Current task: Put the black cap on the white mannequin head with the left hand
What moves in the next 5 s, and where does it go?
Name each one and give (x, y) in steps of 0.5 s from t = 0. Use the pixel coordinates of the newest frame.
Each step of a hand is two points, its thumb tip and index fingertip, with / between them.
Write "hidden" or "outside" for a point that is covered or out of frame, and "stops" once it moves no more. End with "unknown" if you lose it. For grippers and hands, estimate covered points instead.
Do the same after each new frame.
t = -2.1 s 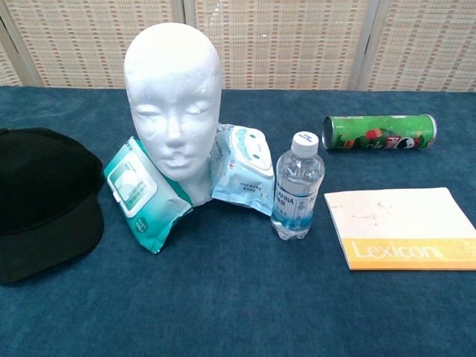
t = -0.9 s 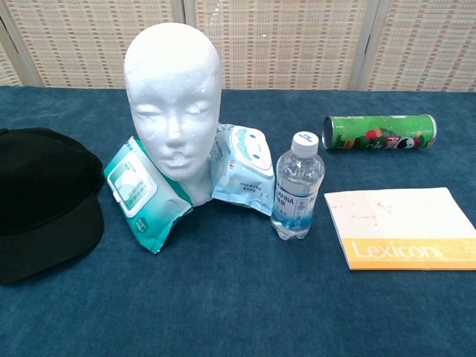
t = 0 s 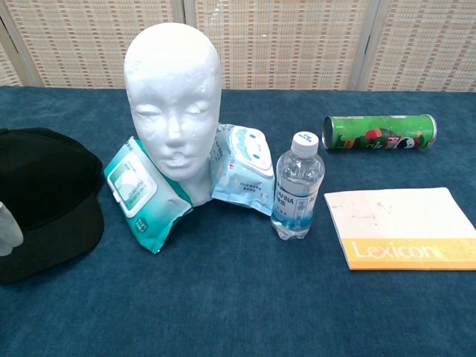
black baseball cap: (43, 202) (43, 202) (42, 200) (38, 190) (31, 177) (31, 177) (31, 177) (31, 177) (31, 177) (31, 177) (31, 173)
five-fingered robot hand: (0, 271)/(19, 241) (11, 260)/(48, 234) (13, 251)/(48, 220) (3, 240)/(29, 205) (0, 232)/(4, 190) outside (1, 234)/(11, 206) (3, 232)/(16, 216) (1, 231)/(10, 221) (0, 232)/(8, 224) (0, 226)/(4, 218)

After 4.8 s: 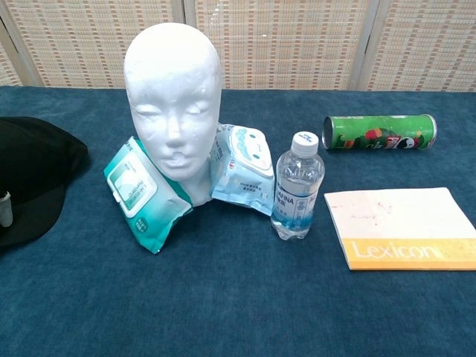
black baseball cap: (31, 177) (31, 167) (31, 144) (31, 136) (33, 130) (34, 127) (33, 126) (31, 122) (30, 91) (37, 51) (53, 25)
five-fingered robot hand: (0, 231)/(7, 224) (0, 217)/(0, 208) outside outside outside outside outside outside outside outside outside

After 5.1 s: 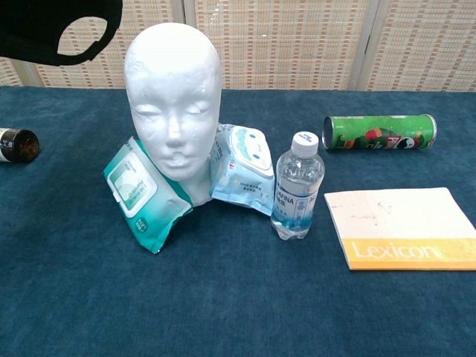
black baseball cap: (56, 21) (91, 16) (128, 19) (158, 28) (168, 37) (174, 59) (172, 66) stops
five-fingered robot hand: outside outside outside (132, 0)/(123, 0) (149, 55)/(146, 42) (157, 102)/(157, 88) (139, 117)/(144, 100) (117, 136)/(148, 62) (91, 178)/(130, 63) (28, 176)/(53, 69) outside

